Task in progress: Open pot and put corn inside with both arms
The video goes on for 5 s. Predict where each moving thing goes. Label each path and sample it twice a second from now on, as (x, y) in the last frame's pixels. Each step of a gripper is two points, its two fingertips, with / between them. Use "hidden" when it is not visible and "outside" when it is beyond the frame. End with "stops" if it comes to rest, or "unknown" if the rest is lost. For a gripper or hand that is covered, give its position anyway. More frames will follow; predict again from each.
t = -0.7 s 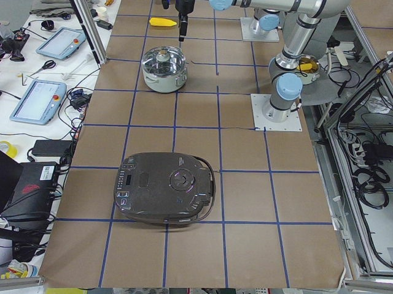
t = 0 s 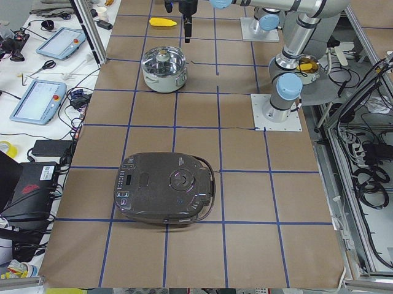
left gripper: (187, 43)/(187, 39) (186, 42)/(186, 38) (185, 42)/(185, 38) (179, 43)/(180, 38) (170, 45)/(170, 41) (162, 52)/(163, 47) (160, 58)/(161, 53) (160, 61)/(160, 56) stops

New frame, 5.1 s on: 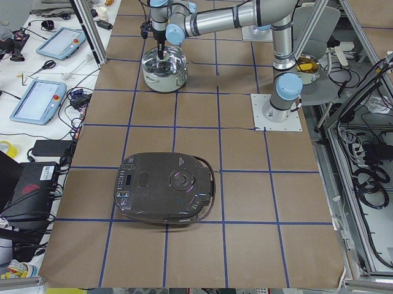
glass pot lid: (163, 61) (163, 58) (162, 78) (160, 101) (160, 122) (162, 125) (163, 127) stops
yellow corn cob: hidden hidden hidden hidden (156, 27) (160, 42) (162, 56) (163, 69) stops
left gripper: (161, 59)/(161, 56) (160, 56)/(160, 53) (158, 77)/(159, 74) (157, 101)/(157, 97) (156, 122)/(157, 118) (158, 125)/(159, 122) (160, 128)/(160, 123) (162, 128)/(162, 123) (163, 108)/(163, 101) (166, 87)/(166, 81) (172, 68)/(172, 62)
right gripper: (161, 24)/(161, 20) (160, 23)/(160, 19) (159, 22)/(159, 18) (157, 21)/(158, 17) (156, 30)/(157, 26) (161, 45)/(161, 41) (162, 53)/(162, 48) (162, 57)/(163, 52) (165, 38)/(166, 33) (167, 26)/(168, 21) outside

